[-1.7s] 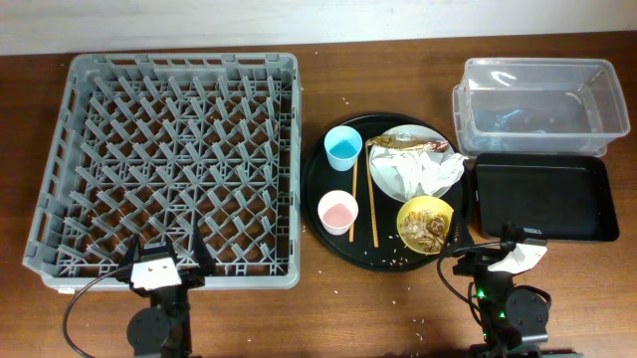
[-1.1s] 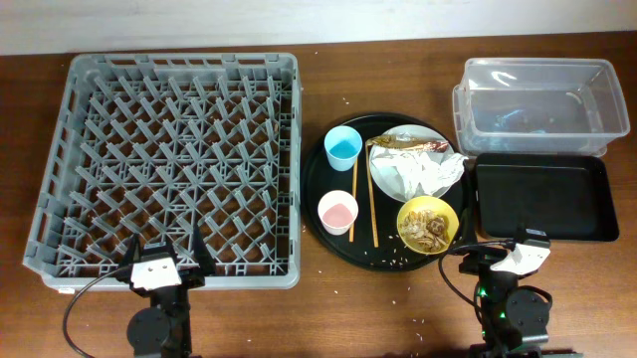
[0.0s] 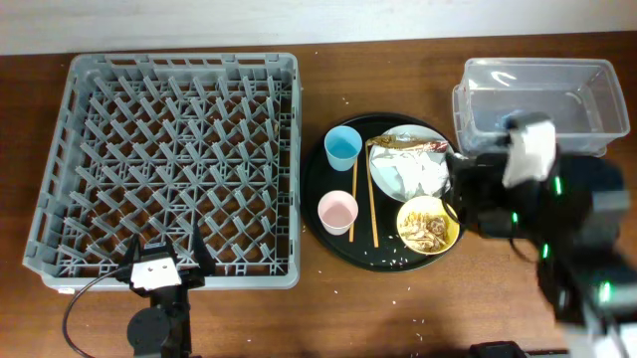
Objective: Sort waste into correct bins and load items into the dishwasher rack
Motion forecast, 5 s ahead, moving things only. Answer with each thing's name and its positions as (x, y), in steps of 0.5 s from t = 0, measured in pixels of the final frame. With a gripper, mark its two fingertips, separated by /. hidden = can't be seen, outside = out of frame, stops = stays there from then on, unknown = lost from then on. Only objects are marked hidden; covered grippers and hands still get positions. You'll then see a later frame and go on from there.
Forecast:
gold foil wrapper: (408, 144) (408, 144) (408, 144) (408, 144) hidden hidden (562, 122) stops
crumpled white napkin: (419, 170) (420, 171) (421, 172) (444, 154) (501, 108) (518, 97) (512, 107) stops
yellow bowl: (428, 225) (428, 225) (428, 225) (428, 225) (428, 225) (428, 225) (428, 225) (428, 225) (465, 200) (516, 167) (530, 168)
food scraps: (424, 230) (424, 230) (424, 230) (424, 230) (424, 230) (424, 230) (424, 230) (424, 230) (464, 209) (519, 180) (526, 193)
robot's right gripper: (446, 155)/(504, 140) (405, 143)/(438, 117) (398, 152)/(430, 127) (393, 165)/(415, 148) (461, 56)/(461, 56) (535, 61)/(572, 89) (459, 106)/(498, 119) (390, 205)/(416, 205) (402, 225)/(403, 225) (497, 151)/(497, 152) (543, 164)/(543, 164)

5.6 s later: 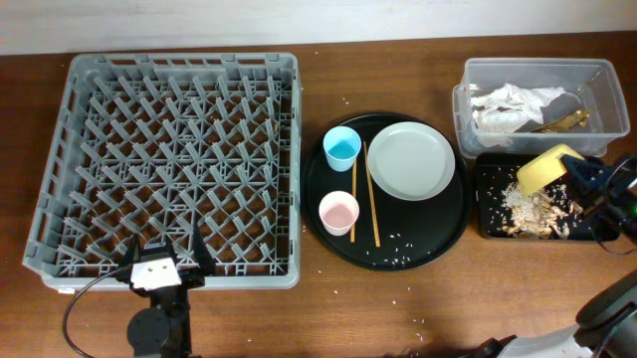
yellow bowl: (547, 169) (441, 199) (414, 219) (414, 226) (411, 228) stops
pink cup: (338, 213) (338, 213) (338, 213) (338, 213) (338, 193) (318, 165) (285, 142) (279, 147) (265, 176) (268, 214) (270, 229)
robot's left gripper: (137, 235)/(193, 225) (137, 235)/(193, 225) (137, 235)/(193, 225) (149, 230)/(205, 225) (178, 150)/(229, 152) (275, 149)/(277, 152) (291, 154)/(289, 157) (290, 151)/(288, 155) (244, 172)/(273, 172) (251, 219)/(279, 222) (237, 157)/(287, 155)
robot's right gripper: (563, 159)/(563, 159) (417, 182)/(418, 182) (384, 234)/(397, 231) (343, 205)/(370, 201) (359, 210)/(359, 210) (349, 127)/(350, 127) (304, 144)/(304, 143) (294, 153)/(302, 152) (372, 137)/(412, 139) (384, 138)/(428, 138) (348, 134)/(372, 137)

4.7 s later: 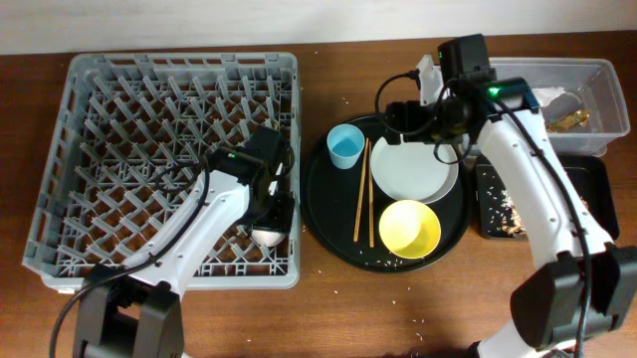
blue cup: (345, 146) (348, 148) (350, 138) (331, 180) (323, 217) (357, 233) (364, 236) (363, 234) (354, 209) (349, 195) (356, 186)
wooden chopstick: (361, 190) (361, 190) (361, 190) (361, 190) (361, 190) (361, 190) (361, 190) (361, 190) (334, 185) stops
robot's left gripper: (245, 219)/(283, 223) (232, 151)/(281, 145) (274, 131)/(296, 123) (288, 132)/(294, 129) (287, 127)/(294, 125) (281, 127)/(298, 124) (220, 135)/(251, 123) stops
robot's right gripper: (380, 130)/(420, 130) (349, 151)/(358, 153) (330, 112)/(330, 112) (291, 128)/(292, 128) (292, 127)/(294, 127) (357, 160)/(378, 162) (360, 248)/(385, 246) (370, 259)/(394, 244) (376, 213)/(377, 212) (317, 222)/(344, 226) (345, 192)/(366, 201)

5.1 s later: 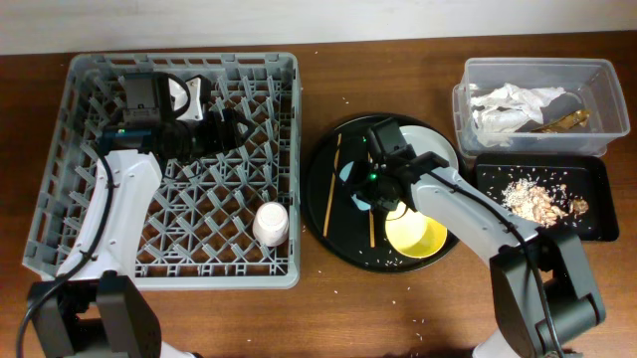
blue cup: (358, 185) (328, 158) (299, 130) (281, 125) (279, 126) (271, 129) (270, 155) (269, 172) stops
pale grey plate: (414, 164) (416, 166) (418, 167) (418, 167) (418, 167) (418, 167) (418, 167) (418, 167) (418, 167) (419, 169) (424, 175)
robot's left gripper: (219, 137)/(251, 126) (231, 137)/(262, 127) (278, 125)/(277, 130) (279, 128)/(276, 131) (278, 129)/(277, 131) (260, 129)/(274, 128) (247, 159)/(276, 164) (246, 142)/(285, 149) (343, 132)/(379, 138) (374, 155)/(399, 159) (380, 163)/(395, 166)
robot's right gripper: (347, 185)/(366, 194) (346, 156)/(346, 156) (309, 138)/(309, 138) (289, 141)/(289, 141) (289, 141)/(289, 138) (342, 123)/(357, 118) (368, 130)/(396, 134) (369, 130)/(397, 134) (474, 133)/(512, 155) (476, 139)/(515, 162) (475, 141)/(515, 164)

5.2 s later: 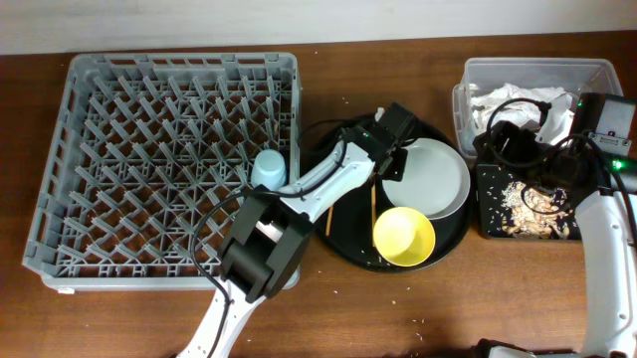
yellow bowl: (404, 237) (404, 237) (404, 237) (404, 237) (404, 237) (404, 237) (394, 206) (384, 175) (373, 144) (236, 68) (246, 78)
pale grey plate: (426, 178) (354, 143) (282, 108) (225, 80) (221, 80) (225, 92) stops
robot's left gripper: (387, 164)/(387, 164) (266, 36)/(266, 36) (183, 38)/(183, 38) (182, 43)/(182, 43) (178, 42)/(178, 42) (222, 59)/(243, 68) (344, 145)/(360, 150) (386, 207)/(402, 215) (354, 140)/(354, 140) (222, 55)/(222, 55) (233, 66)/(233, 66)

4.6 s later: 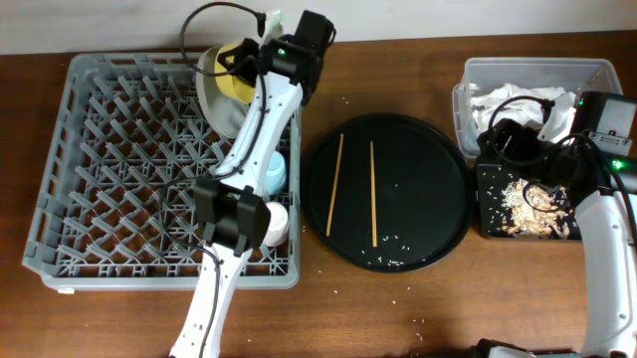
yellow bowl: (236, 73) (249, 80) (262, 92) (264, 97) (266, 102) stops
wooden chopstick: (334, 185) (334, 185) (334, 185) (334, 185) (334, 185) (327, 187) (289, 196) (252, 204) (238, 201) (240, 195) (240, 195)
wooden chopstick: (373, 194) (373, 194) (373, 194) (373, 194) (373, 194) (373, 194) (372, 195) (372, 196) (371, 196) (369, 195) (361, 184)
robot's left gripper: (222, 60)/(222, 60) (234, 67)/(234, 67) (265, 85)/(275, 96) (309, 87)/(344, 104) (339, 163)/(360, 169) (335, 167)/(338, 167) (333, 107)/(334, 107) (230, 162)/(230, 162) (292, 122)/(313, 125) (361, 183)/(380, 187) (371, 191)/(371, 191)

